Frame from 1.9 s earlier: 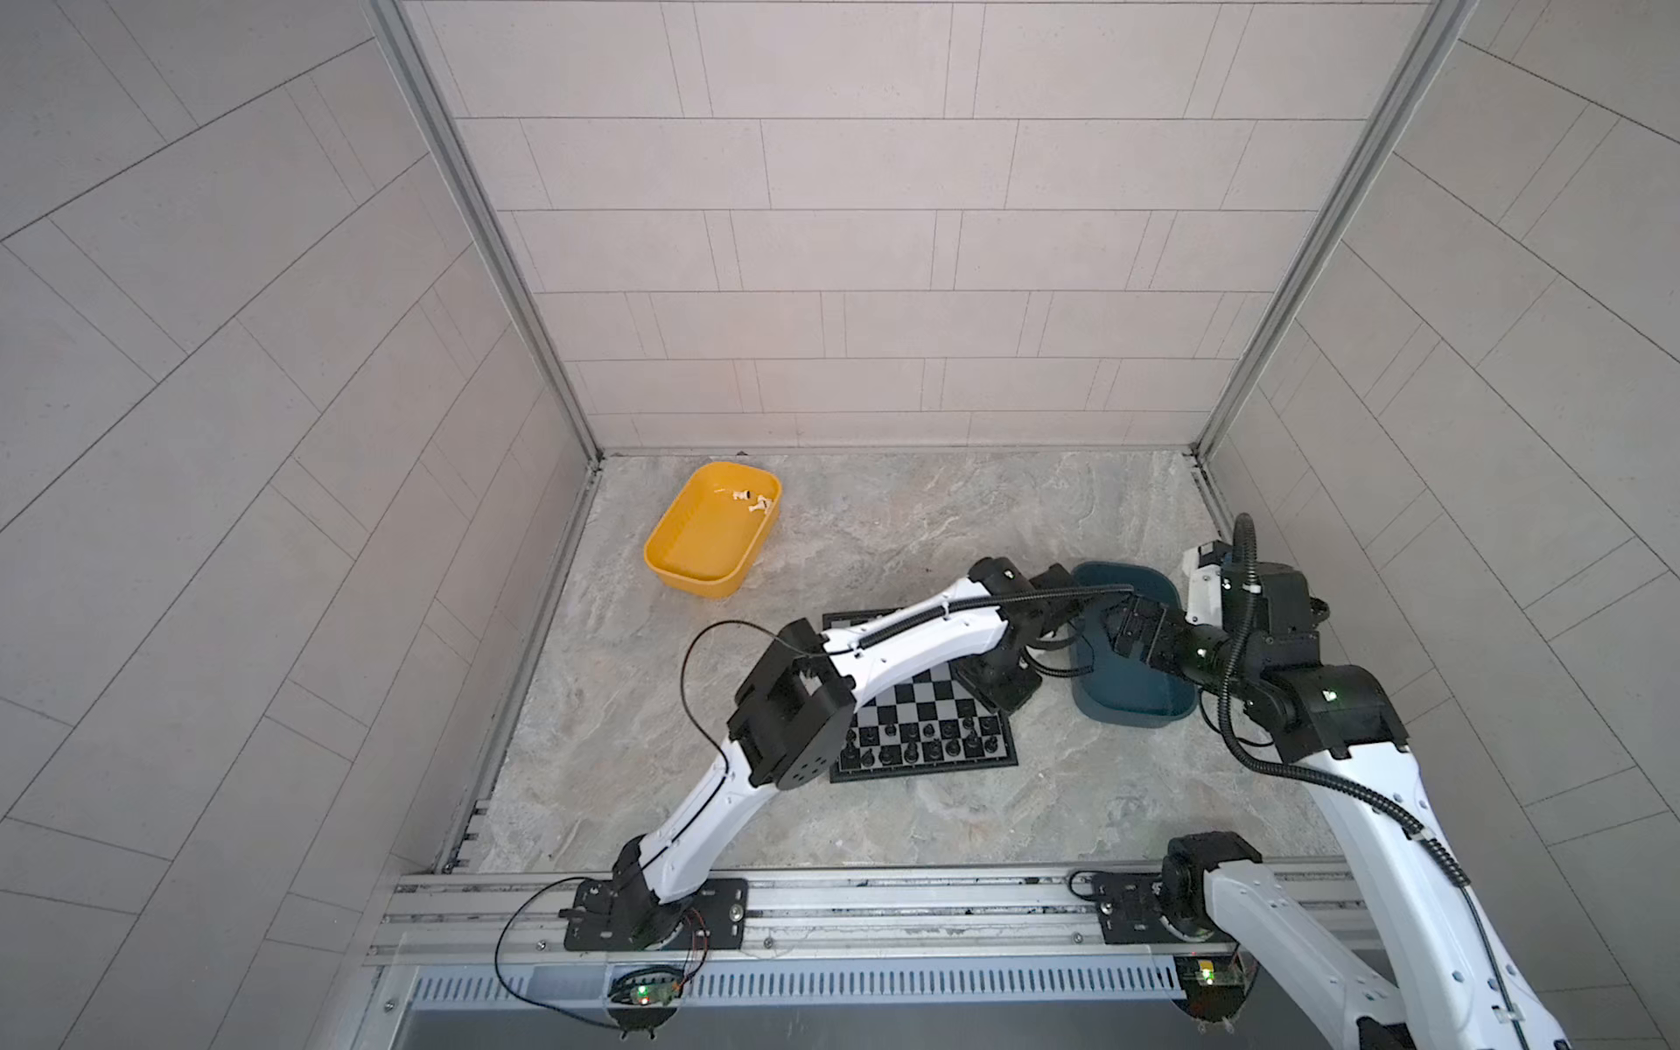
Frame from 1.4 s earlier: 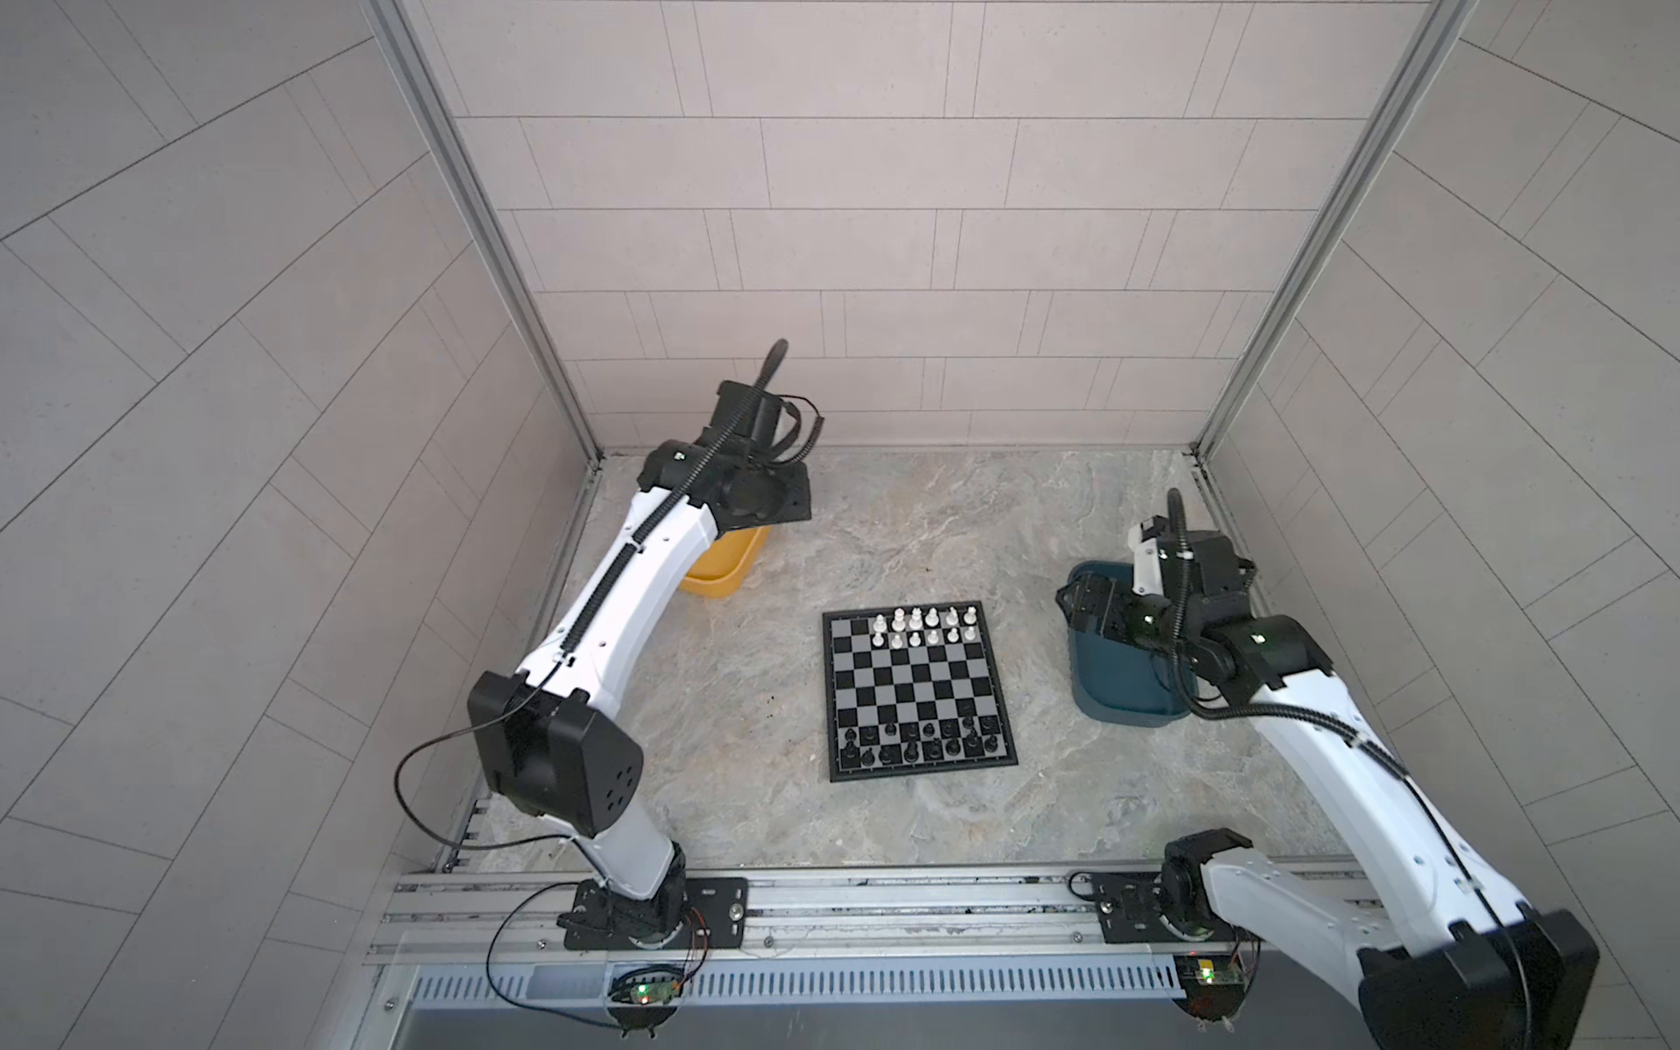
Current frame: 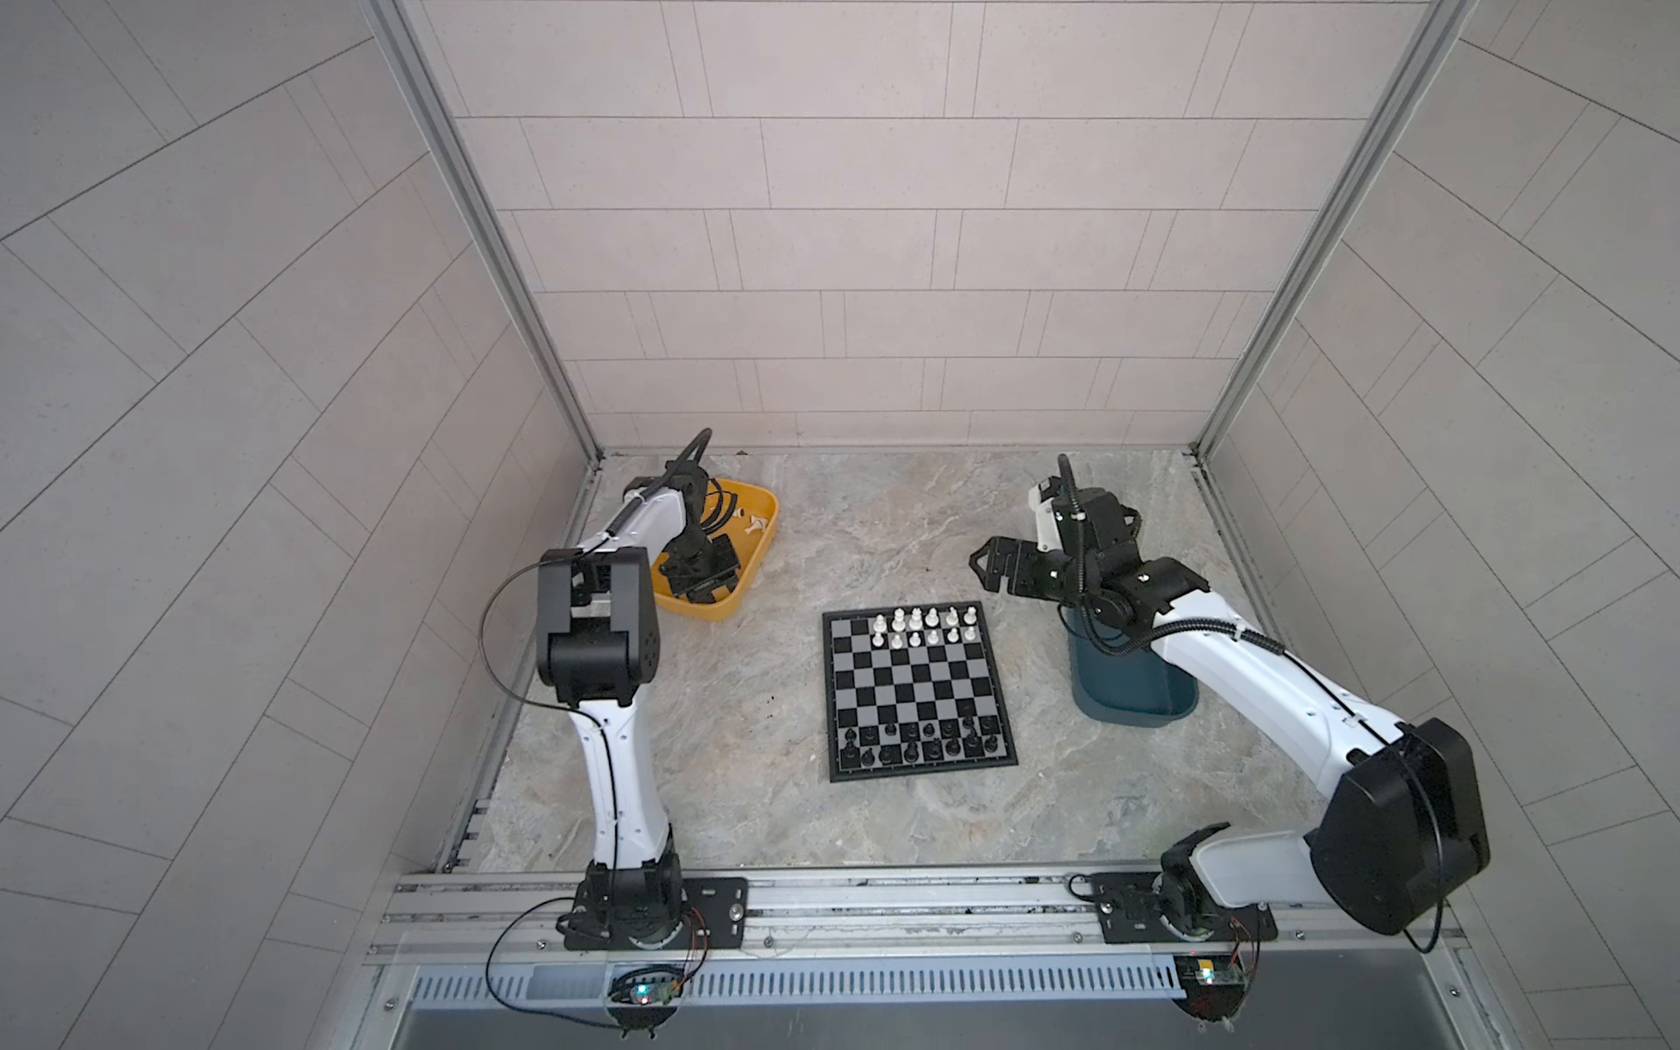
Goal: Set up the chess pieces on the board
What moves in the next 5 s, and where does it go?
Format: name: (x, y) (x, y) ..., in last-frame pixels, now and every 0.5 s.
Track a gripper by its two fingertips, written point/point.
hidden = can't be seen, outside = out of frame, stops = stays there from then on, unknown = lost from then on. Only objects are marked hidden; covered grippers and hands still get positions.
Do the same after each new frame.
yellow plastic tray: (714, 549) (724, 608) (735, 667) stops
white chess rook: (751, 525) hidden hidden hidden (769, 627) stops
white chess pawn: (751, 517) hidden hidden hidden (772, 617) stops
white chess pawn: (759, 522) hidden hidden hidden (780, 622) stops
left gripper: (709, 601)/(698, 596) (727, 669)/(715, 664) (745, 738)/(732, 732) (745, 662)/(713, 663) (749, 616)/(711, 617) (759, 617)/(730, 612) (769, 621)/(735, 618) (761, 616)/(723, 614) (743, 629)/(708, 622) stops
right gripper: (971, 554)/(979, 580) (976, 555)/(986, 583) (982, 556)/(992, 585) (957, 571)/(968, 600) (940, 583)/(951, 611) stops

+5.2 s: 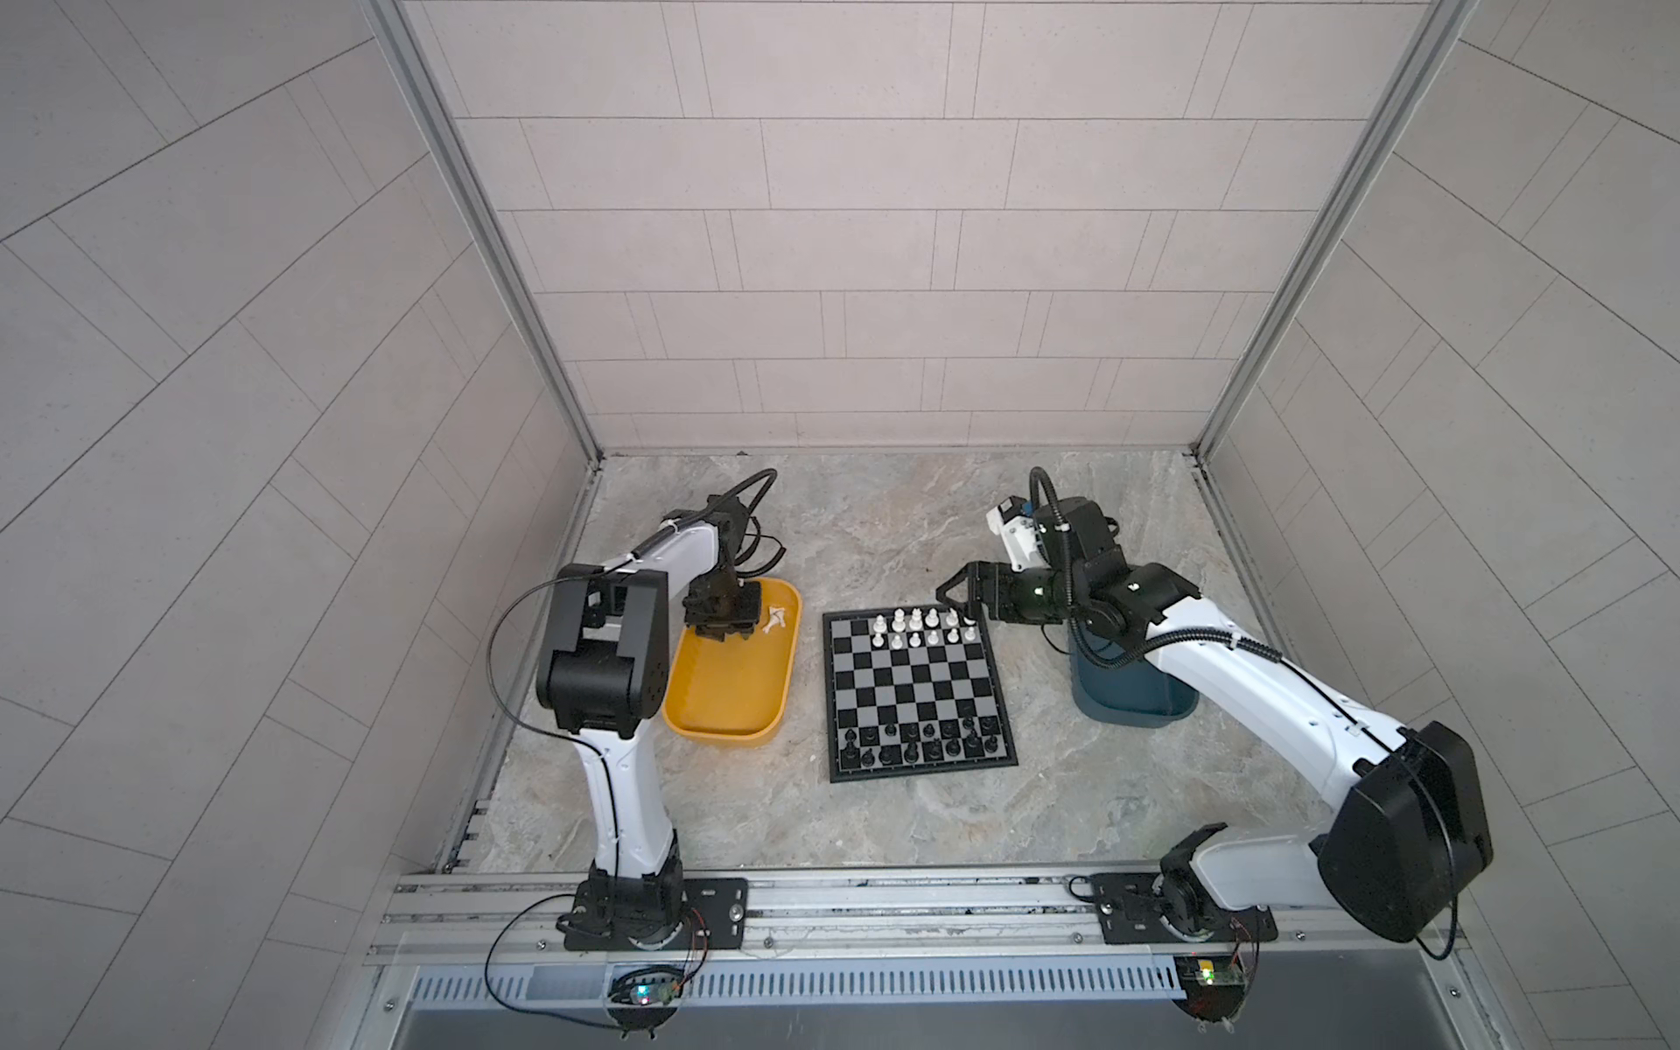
left gripper: (732, 635)/(706, 635) (729, 635)/(712, 635) (727, 635)/(714, 634) (740, 629)/(728, 628) (806, 613)/(798, 617) (872, 597)/(868, 606) (885, 593)/(882, 604) (885, 593)/(882, 604) (823, 614)/(821, 637) (761, 635)/(761, 669) (757, 639)/(757, 675)
right gripper: (937, 585)/(948, 612) (937, 583)/(948, 609) (937, 583)/(948, 609) (935, 582)/(945, 607) (923, 577)/(932, 597) (911, 573)/(919, 587) (899, 579)/(907, 591) (887, 588)/(895, 599) (871, 608)/(881, 612) (856, 627)/(866, 625) (856, 629)/(866, 627)

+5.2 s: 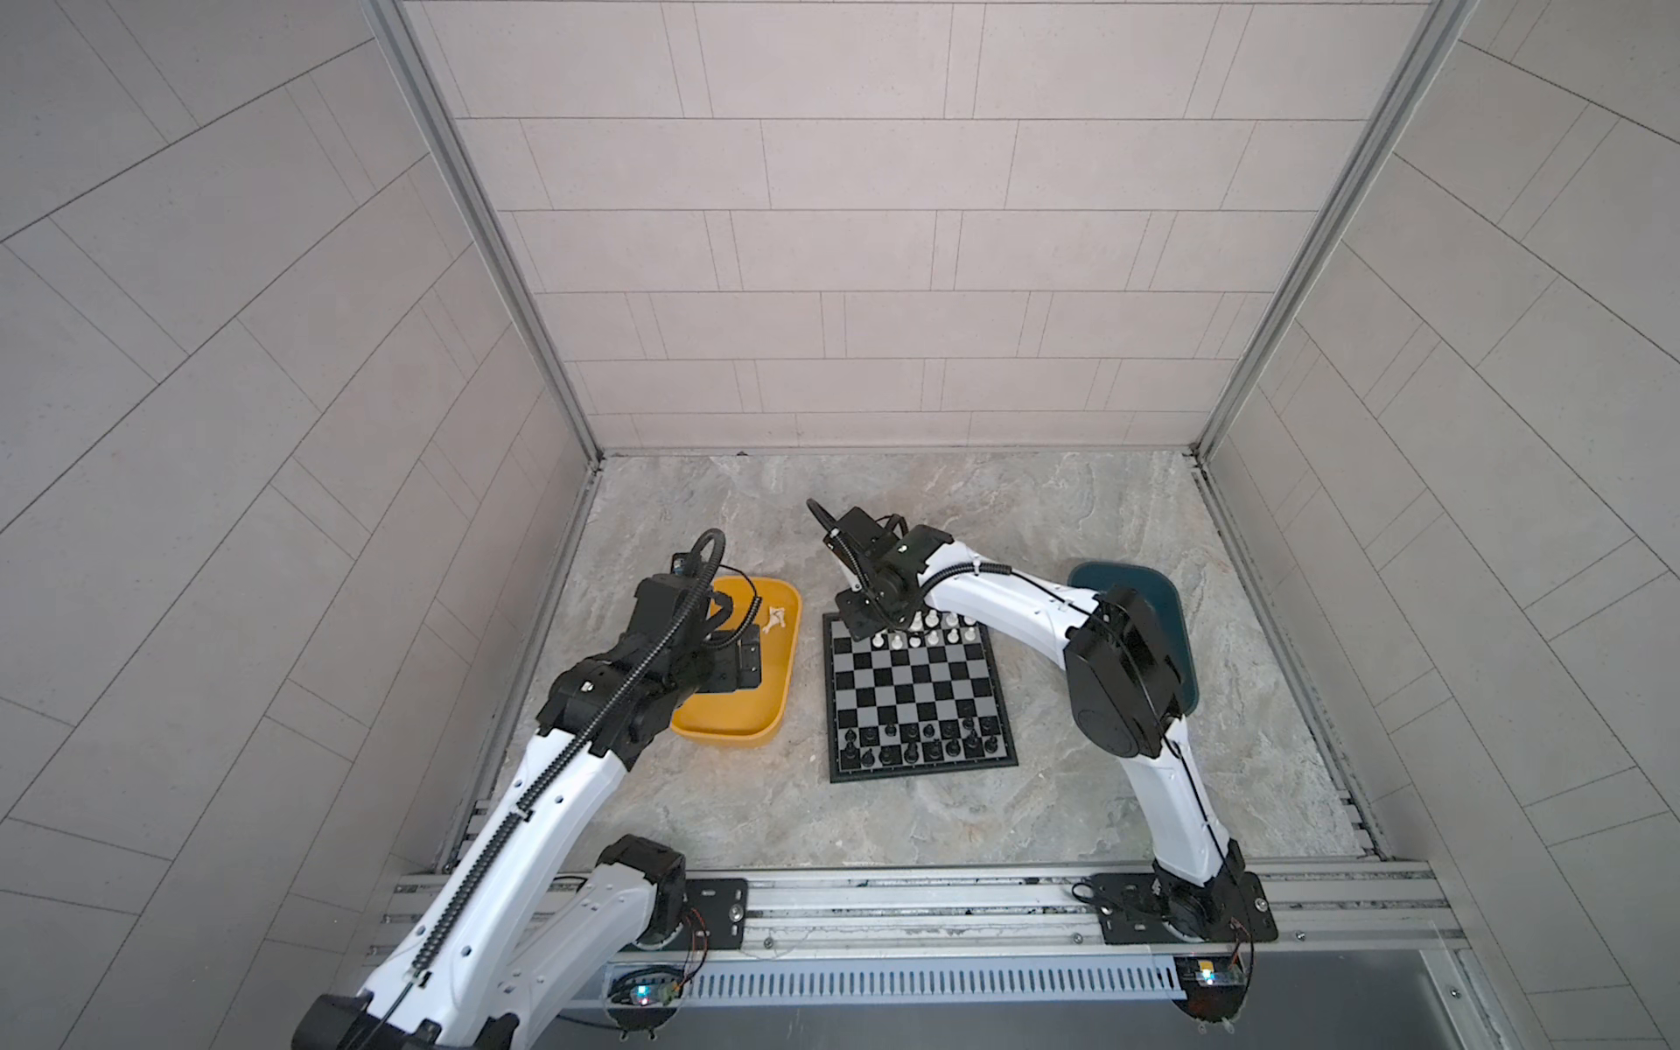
left gripper: (756, 640)/(756, 677) (756, 640)/(756, 677) (756, 640)/(756, 677) (762, 640)/(762, 677) (772, 634)/(743, 642) (776, 622)/(754, 624) (773, 617)/(757, 620) (768, 613)/(754, 618) (770, 604)/(760, 612) stops
right gripper: (856, 630)/(866, 627) (856, 630)/(866, 627) (854, 630)/(868, 627) (849, 620)/(869, 616) (900, 579)/(913, 593) (937, 568)/(947, 588) (932, 570)/(942, 590) (919, 573)/(929, 592) (847, 600)/(859, 617) (786, 603)/(794, 617) (771, 595)/(776, 606)

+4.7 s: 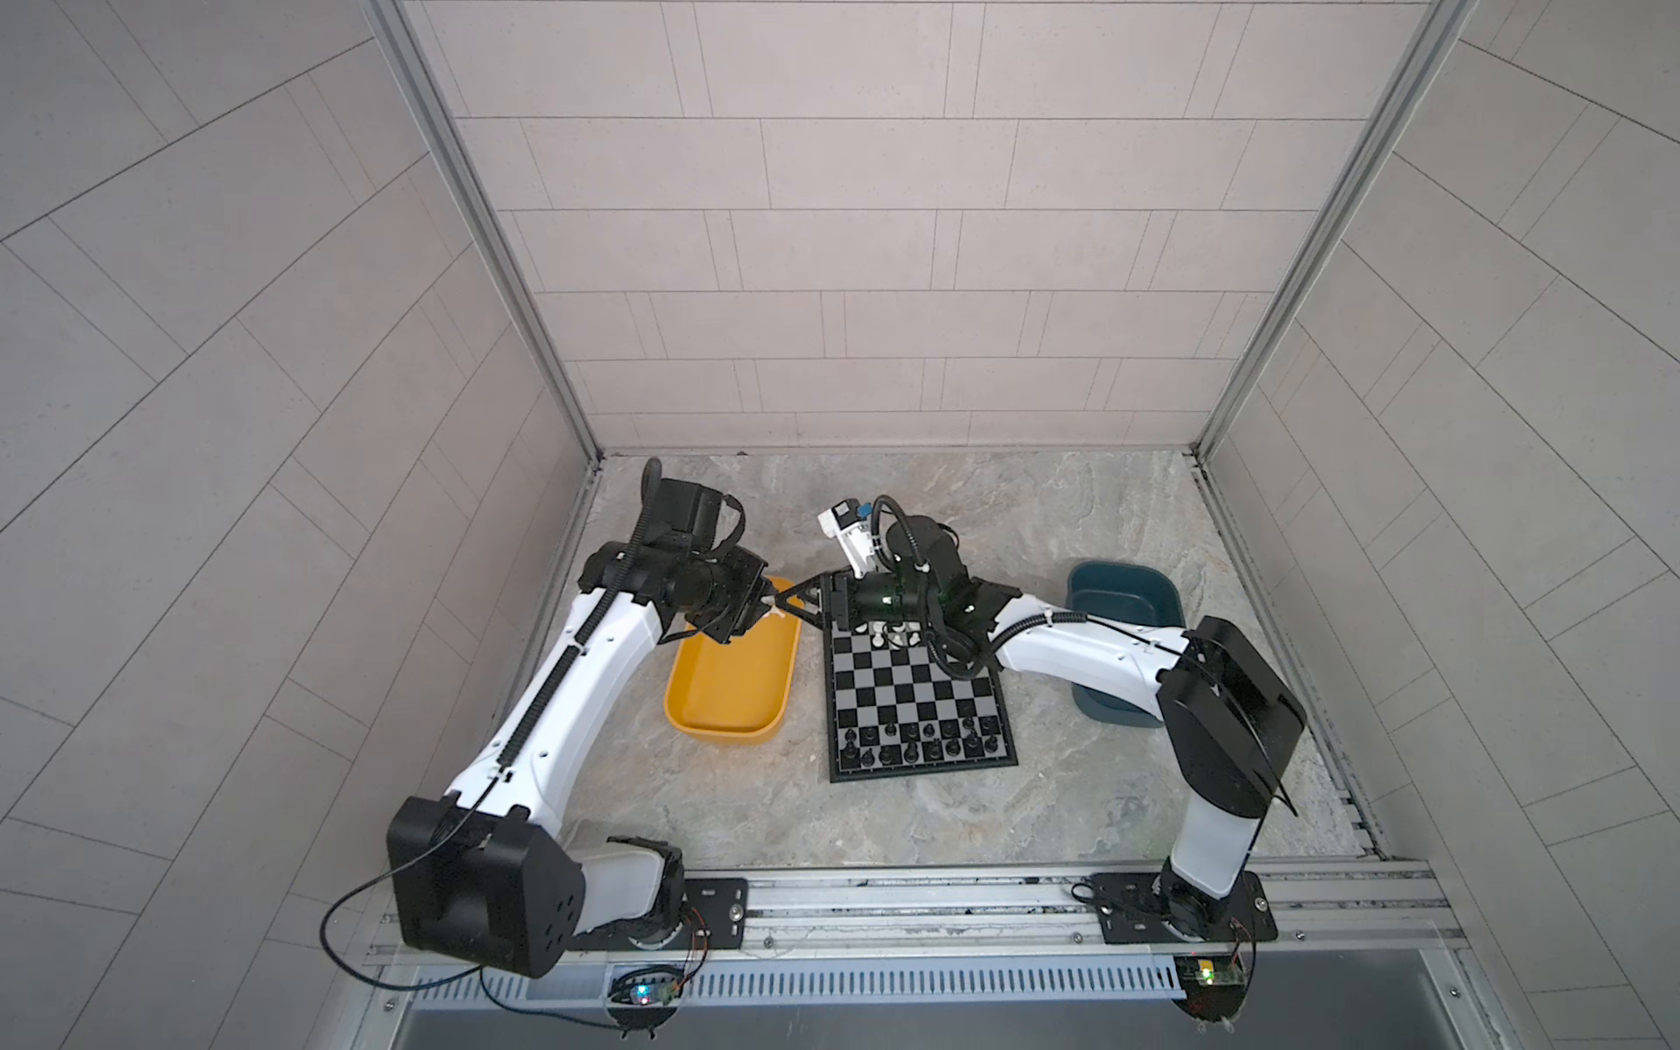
white chess rook: (769, 598) (772, 601) (772, 601) (793, 604) hidden hidden hidden hidden hidden hidden (840, 627)
left gripper: (769, 593)/(764, 604) (772, 596)/(766, 606) (772, 596)/(766, 606) (782, 556)/(748, 627) (759, 585)/(782, 617) (753, 596)/(778, 626) stops
right gripper: (774, 593)/(780, 606) (769, 596)/(774, 606) (769, 598)/(774, 606) (795, 601)/(798, 609) (882, 606)/(892, 612) (857, 617)/(868, 618) (832, 627)/(843, 625) (832, 629)/(843, 627) (831, 630)/(844, 627) (829, 625)/(845, 622) (827, 614)/(844, 611)

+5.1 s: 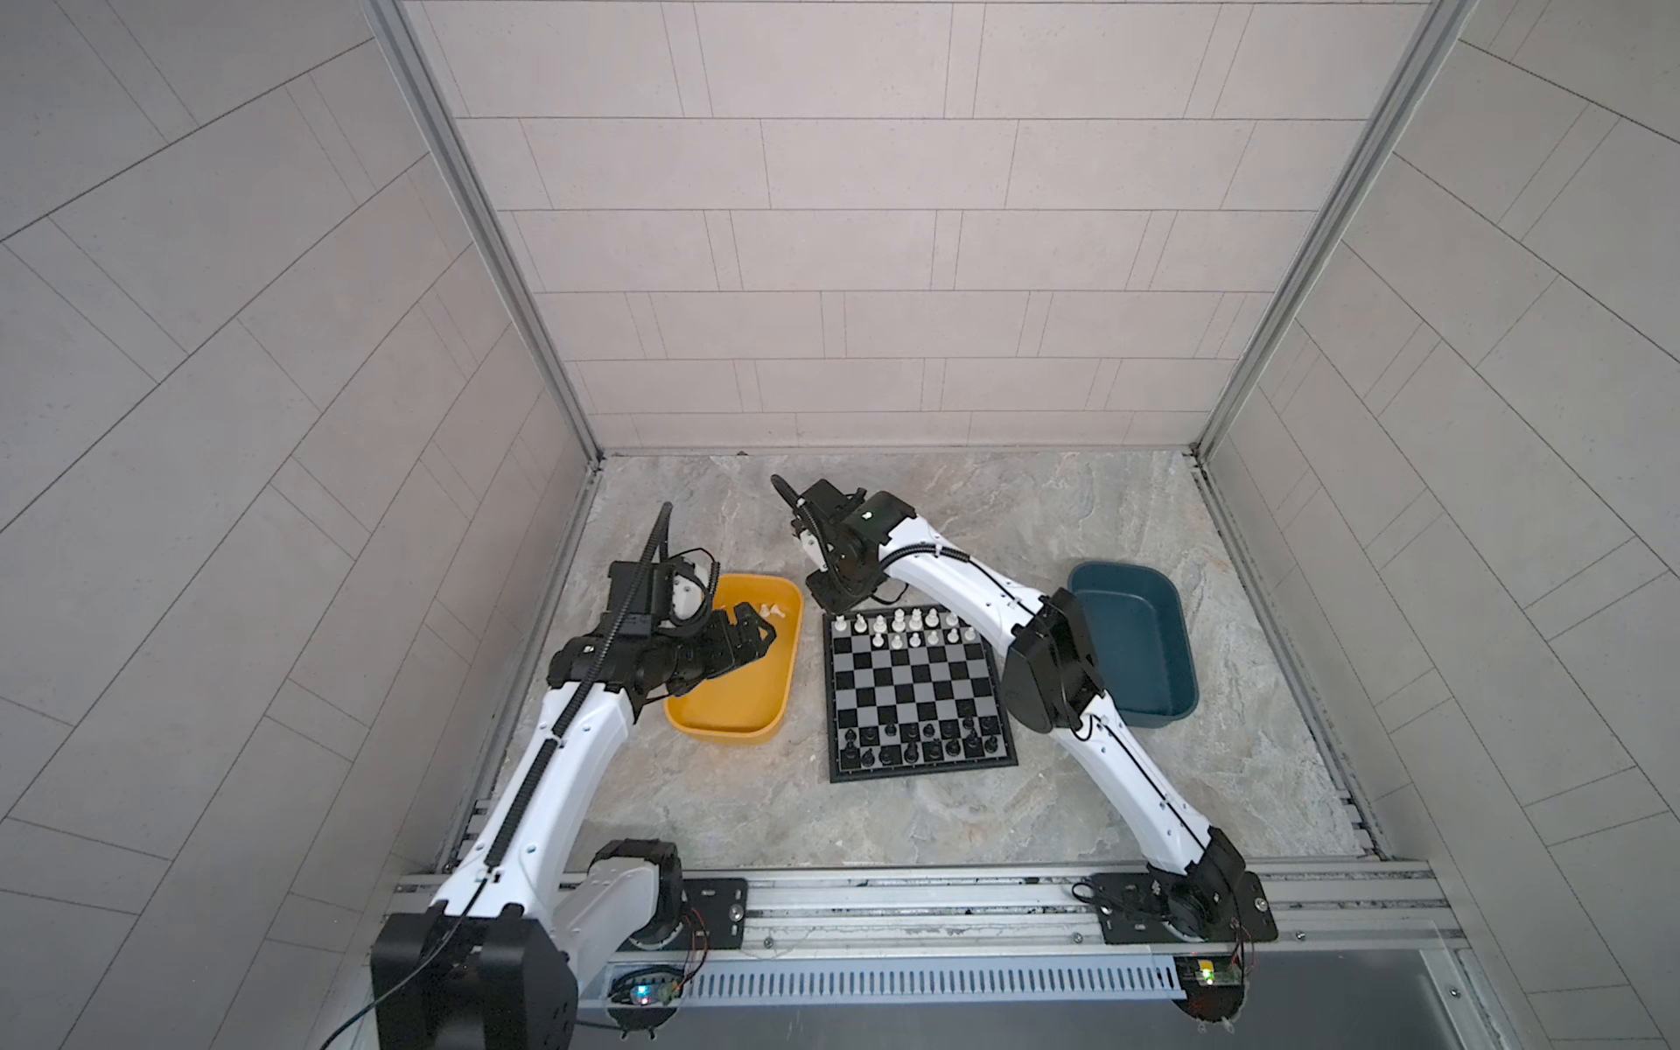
left gripper: (748, 606)/(774, 635) (748, 606)/(774, 635) (747, 606)/(773, 635) (740, 601)/(764, 633) (766, 601)/(732, 617) (780, 604)/(753, 614) (774, 607)/(757, 614) (770, 603)/(759, 606) (828, 622)/(817, 625) (877, 640)/(867, 646) (879, 640)/(869, 646)
right gripper: (827, 612)/(843, 609) (830, 622)/(845, 619) (828, 617)/(844, 615) (819, 593)/(837, 591) (913, 535)/(929, 556) (966, 575)/(984, 596) (966, 567)/(983, 588) (966, 566)/(982, 587) (975, 572)/(991, 593) (986, 576)/(1001, 597) (989, 577)/(1005, 598)

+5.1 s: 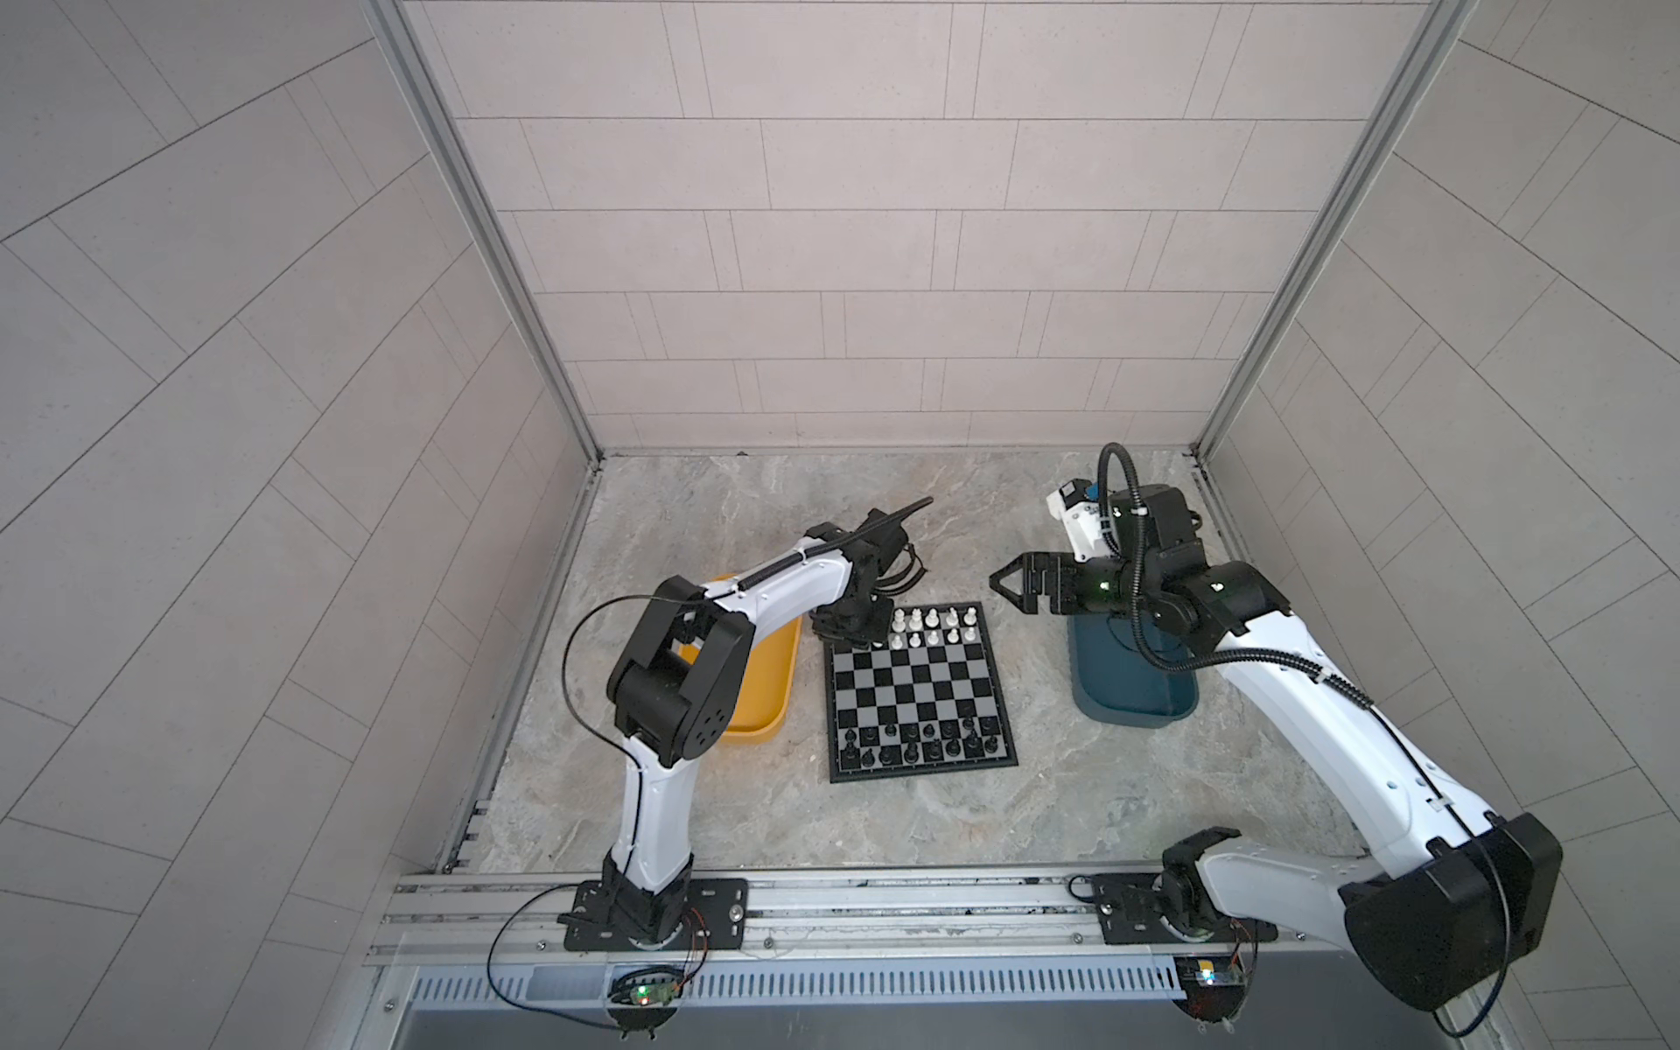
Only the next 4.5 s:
left gripper: (879, 640)/(869, 646) (863, 622)/(842, 628) (807, 600)/(784, 609) (783, 601)/(760, 617) (782, 604)/(763, 618) (782, 605)/(765, 618) (782, 603)/(766, 616) stops

